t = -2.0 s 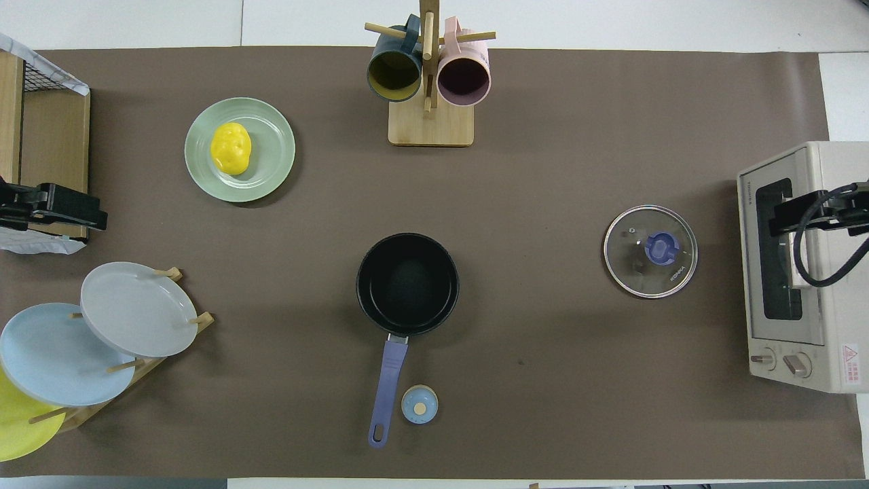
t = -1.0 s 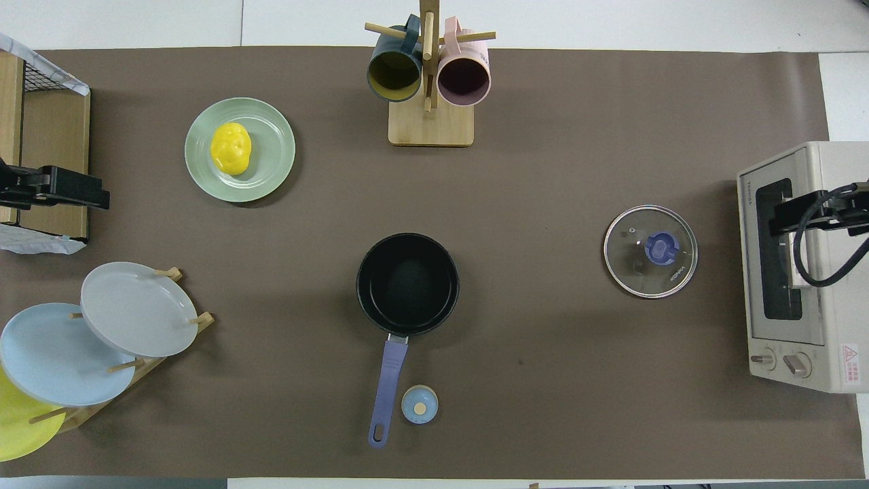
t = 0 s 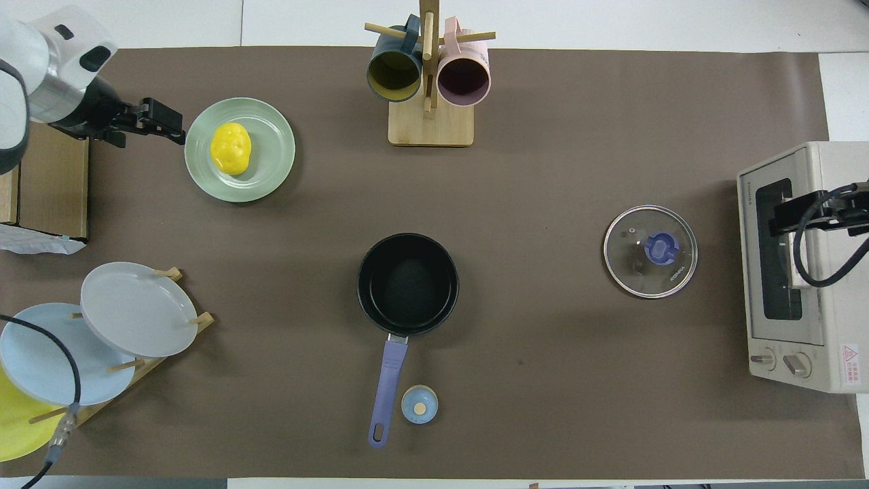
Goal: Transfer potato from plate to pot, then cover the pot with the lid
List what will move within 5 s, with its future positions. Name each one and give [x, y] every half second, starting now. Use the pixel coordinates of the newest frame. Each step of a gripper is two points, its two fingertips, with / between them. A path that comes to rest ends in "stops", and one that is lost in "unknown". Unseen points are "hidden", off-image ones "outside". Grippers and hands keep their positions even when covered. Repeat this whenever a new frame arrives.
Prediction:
yellow potato: [231, 148] [231, 148] [231, 148] [230, 148] [224, 146] [295, 198] [386, 276] [408, 300] stops
robot's left gripper: [204, 125]/[153, 129] [238, 124]/[191, 124] [245, 137]/[200, 134] [244, 140]/[203, 138] [243, 141]/[211, 141] [291, 164]/[249, 172] [408, 259]/[372, 263] [423, 285]/[388, 287] [424, 281]/[390, 281] [429, 286]/[396, 285] [429, 286]/[391, 281]
robot's right gripper: [851, 226]/[776, 227] [851, 226]/[776, 227] [851, 226]/[776, 227] [851, 226]/[776, 227] [784, 204]/[717, 215] [695, 193]/[640, 208] [685, 210]/[636, 229] [675, 233]/[630, 256] [684, 231]/[641, 255] [678, 233]/[639, 254] [674, 237]/[641, 255]

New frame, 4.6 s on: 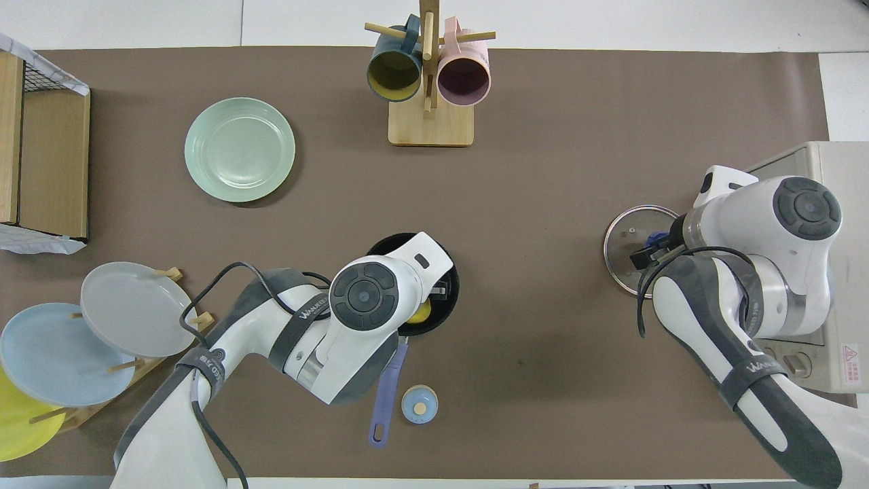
glass lid with blue knob: [650, 251] [650, 250] [639, 248] [557, 247] [473, 268] [428, 280] [405, 284] stops
robot's left gripper: [429, 286]/[397, 285] [432, 286]/[387, 281] [410, 263]/[357, 261] [288, 213]/[221, 216] [100, 217]/[26, 218] [98, 220]/[21, 220] [109, 225]/[34, 225] stops
robot's right gripper: [678, 233]/[638, 254] [671, 238]/[642, 253] [670, 233]/[639, 247] [585, 234]/[547, 248] [491, 263]/[450, 269] [421, 287]/[382, 291] [422, 277]/[385, 280] [424, 280]/[388, 283] [427, 279]/[390, 283] [438, 270]/[383, 274] [503, 248]/[443, 249]

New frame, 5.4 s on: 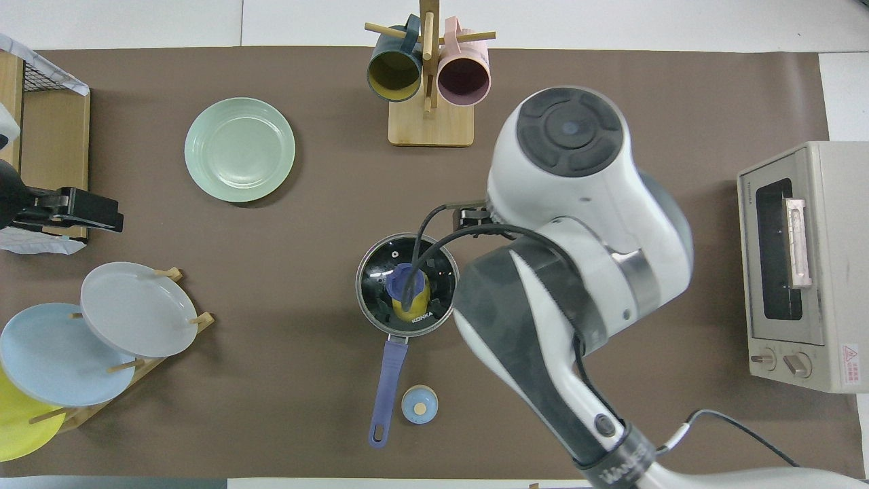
robot's right gripper: [604, 203]/[538, 203] [657, 207]/[586, 204] [669, 202]/[599, 196] [732, 189]/[660, 182] [805, 202]/[733, 194] [787, 206]/[714, 202] [795, 233]/[722, 230] [804, 233]/[730, 232] [801, 234]/[727, 232] stops

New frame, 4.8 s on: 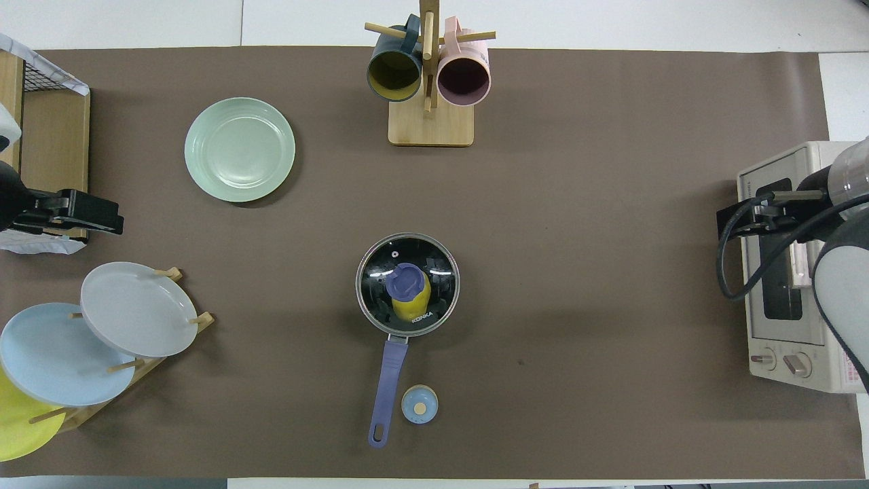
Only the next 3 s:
robot's right gripper: [797, 233]/[723, 233] [796, 233]/[722, 233] [797, 232]/[723, 232] [798, 234]/[723, 233] [806, 234]/[731, 232] [813, 232]/[737, 229] [821, 234]/[746, 229]

